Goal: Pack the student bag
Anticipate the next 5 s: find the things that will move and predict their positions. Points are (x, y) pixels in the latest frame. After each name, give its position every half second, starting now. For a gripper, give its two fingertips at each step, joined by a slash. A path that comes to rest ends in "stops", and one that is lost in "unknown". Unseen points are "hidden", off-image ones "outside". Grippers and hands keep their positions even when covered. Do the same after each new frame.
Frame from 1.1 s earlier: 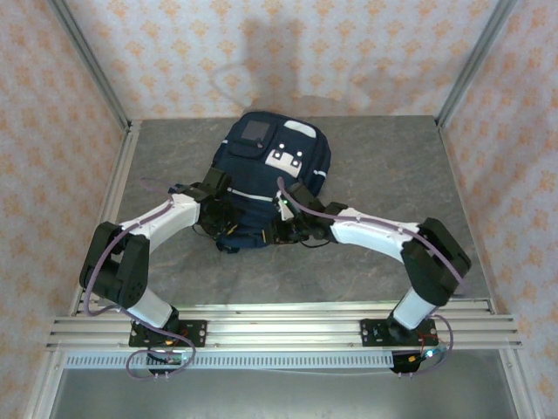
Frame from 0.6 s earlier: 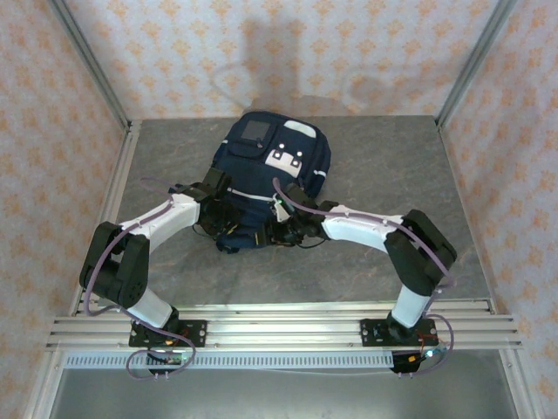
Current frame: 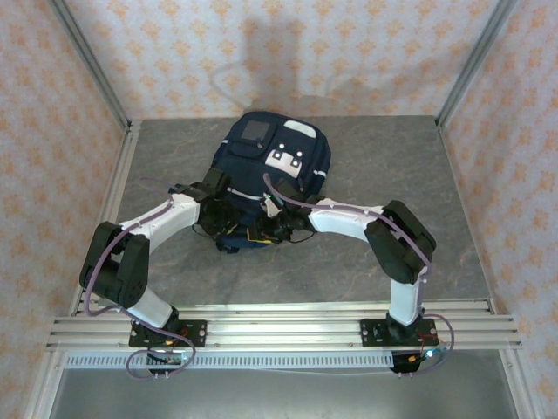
navy blue backpack: (269, 178) (269, 178) (268, 177) (267, 177) (265, 178) (267, 180) (278, 189) (285, 197) (288, 200) stops
robot's left gripper: (232, 227)/(232, 227) (232, 226)/(232, 226) (228, 224)/(228, 224) (219, 222)/(219, 222) (213, 221)/(213, 221) (226, 228)/(226, 228) (277, 238)/(277, 238) (286, 258)/(290, 258) (236, 199)/(269, 202) (160, 215)/(192, 214) (168, 200)/(199, 198)
robot's right gripper: (250, 238)/(258, 239) (258, 239)/(258, 239) (271, 240)/(271, 240) (282, 234)/(282, 234) (295, 225)/(295, 225) (307, 215)/(317, 218) (348, 206)/(363, 210) (353, 205)/(373, 210) (349, 181)/(382, 188) (332, 189)/(364, 181) (379, 197)/(409, 202)

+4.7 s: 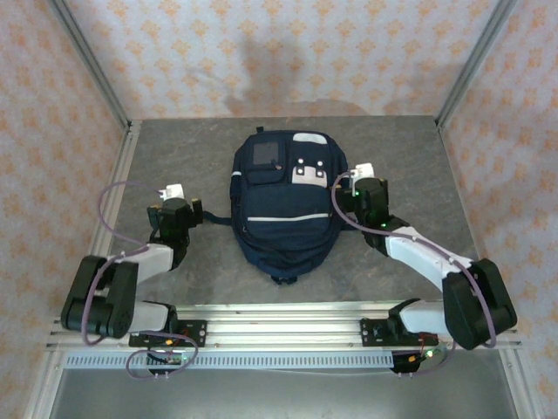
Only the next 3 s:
robot's left gripper: (160, 206)/(191, 202) (169, 197)/(199, 195) stops
robot's right gripper: (341, 186)/(373, 182) (385, 206)/(413, 215) (378, 188)/(407, 196) stops

